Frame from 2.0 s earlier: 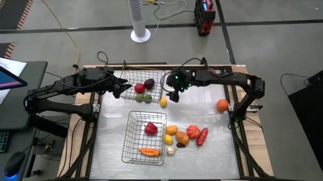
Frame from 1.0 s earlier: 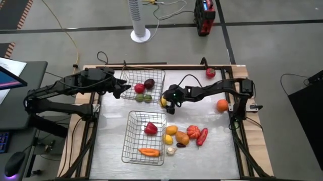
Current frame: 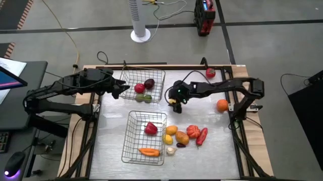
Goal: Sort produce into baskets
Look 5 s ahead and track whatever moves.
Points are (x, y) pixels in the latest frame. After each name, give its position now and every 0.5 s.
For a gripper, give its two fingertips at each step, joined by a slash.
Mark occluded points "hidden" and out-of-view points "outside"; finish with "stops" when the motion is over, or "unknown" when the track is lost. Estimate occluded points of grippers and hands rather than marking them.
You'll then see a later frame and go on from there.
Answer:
yellow lemon: (173, 101) (176, 105) (183, 106) (182, 105) (182, 107) (182, 107) (166, 93) (153, 84) (154, 91) (158, 84) (158, 84)
robot's left gripper: (126, 82)/(130, 86) (126, 82)/(130, 86) (126, 82)/(130, 86) (126, 83)/(130, 87) (126, 83)/(130, 87) (126, 83)/(130, 87) (127, 83)/(130, 86) (127, 82)/(131, 86) (127, 84)/(131, 88) (128, 89)/(132, 93) (130, 88)/(134, 94)
robot's right gripper: (169, 106)/(169, 99) (173, 110)/(173, 102) (173, 108)/(174, 100) (177, 107)/(179, 97) (181, 111)/(183, 101) (181, 111)/(183, 104) (164, 98)/(166, 90) (151, 88)/(154, 80) (153, 89)/(156, 78) (175, 109)/(174, 99) (178, 129)/(177, 119)

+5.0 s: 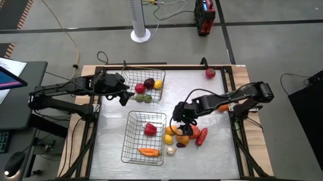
small yellow-orange fruit: (172, 130) (171, 130) (172, 129) (173, 120) (169, 93) (155, 88) (154, 92) stops
ribbed red-orange tomato: (193, 132) (193, 132) (193, 132) (193, 132) (192, 130) (191, 129) (191, 129) (191, 129) (191, 129) (191, 129) (190, 126)
robot's left gripper: (130, 88)/(134, 94) (129, 87)/(134, 91) (130, 88)/(135, 93) (129, 88)/(134, 93) (131, 83)/(136, 87) (131, 83)/(136, 87) (132, 86)/(136, 90) stops
robot's right gripper: (178, 129)/(177, 119) (174, 132)/(172, 120) (174, 133)/(171, 123) (179, 125)/(178, 117) (170, 95)/(173, 87) (155, 93)/(157, 84) (164, 94)/(167, 82) (180, 117)/(181, 106) (194, 132)/(192, 119) (193, 135)/(190, 122) (191, 133)/(188, 121)

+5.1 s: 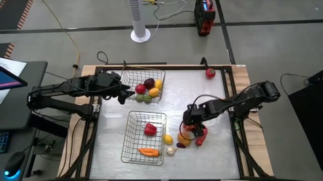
ribbed red-orange tomato: (190, 125) (178, 109) (163, 113) (160, 119) (157, 124) (154, 133) stops
large orange-brown potato: (184, 139) (184, 139) (184, 139) (184, 139) (184, 139) (184, 139) (184, 139) hidden hidden hidden (157, 116)
red bell pepper: (150, 129) (150, 129) (150, 129) (147, 129) (144, 130) (141, 129) stops
robot's left gripper: (130, 88)/(135, 92) (131, 88)/(135, 92) (131, 88)/(135, 92) (131, 88)/(135, 92) (131, 89)/(135, 93) (130, 86)/(135, 90) (127, 83)/(130, 89) (120, 78)/(122, 85) (128, 82)/(128, 89) (125, 86)/(127, 90) (125, 88)/(128, 92)
robot's right gripper: (190, 131)/(188, 119) (178, 115)/(177, 103) (165, 119)/(163, 105) (162, 123)/(159, 108) (181, 131)/(178, 118) (184, 142)/(182, 128) (181, 143)/(185, 130) (180, 139)/(183, 129) (172, 106)/(177, 97) (155, 93)/(158, 86) (155, 121)/(154, 110)

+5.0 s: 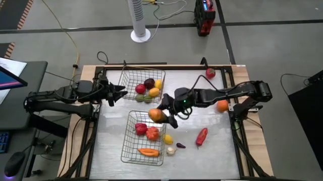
large orange-brown potato: (157, 116) (153, 121) (152, 124) stops
yellow lemon: (168, 139) (168, 139) (168, 139) (168, 139) (168, 137) (171, 126) (173, 115) (171, 102) (155, 86) (155, 97) (155, 98)
robot's right gripper: (155, 121)/(154, 110) (160, 123)/(160, 111) (174, 137)/(174, 125) (171, 142)/(173, 131) (168, 143)/(170, 132) (169, 141)/(170, 133) (178, 130)/(179, 123) (174, 106)/(177, 100) (154, 89)/(157, 84) (161, 101)/(164, 92) (173, 137)/(173, 126)

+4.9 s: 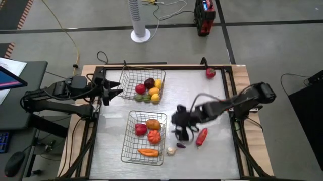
small purple eggplant: (181, 145) hidden hidden hidden hidden hidden (157, 125) (159, 141) (158, 143) stops
robot's right gripper: (171, 131)/(171, 121) (178, 150)/(179, 139) (178, 150)/(179, 140) (179, 149)/(179, 142) (179, 145)/(179, 141) (169, 128)/(169, 124) (155, 126)/(155, 122) (167, 139)/(167, 129) (172, 153)/(172, 141) (172, 156)/(169, 143) (172, 156)/(168, 145)

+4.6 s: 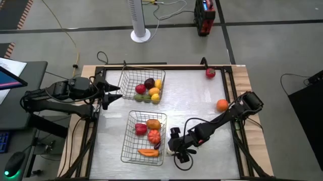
white garlic bulb: (171, 151) hidden hidden (161, 117) (156, 122) (158, 127) (159, 129) stops
long red pepper: (202, 137) hidden hidden (202, 137) (202, 137) (202, 137) hidden hidden (184, 130) (169, 118) (151, 117)
robot's right gripper: (172, 155)/(169, 143) (171, 156)/(168, 145) (172, 153)/(169, 145) (169, 131)/(169, 122) (154, 126)/(153, 117) (177, 140)/(176, 129) (203, 147)/(198, 138) (205, 141)/(200, 132) (196, 137)/(193, 132) (172, 118)/(170, 112) (150, 117)/(150, 108)

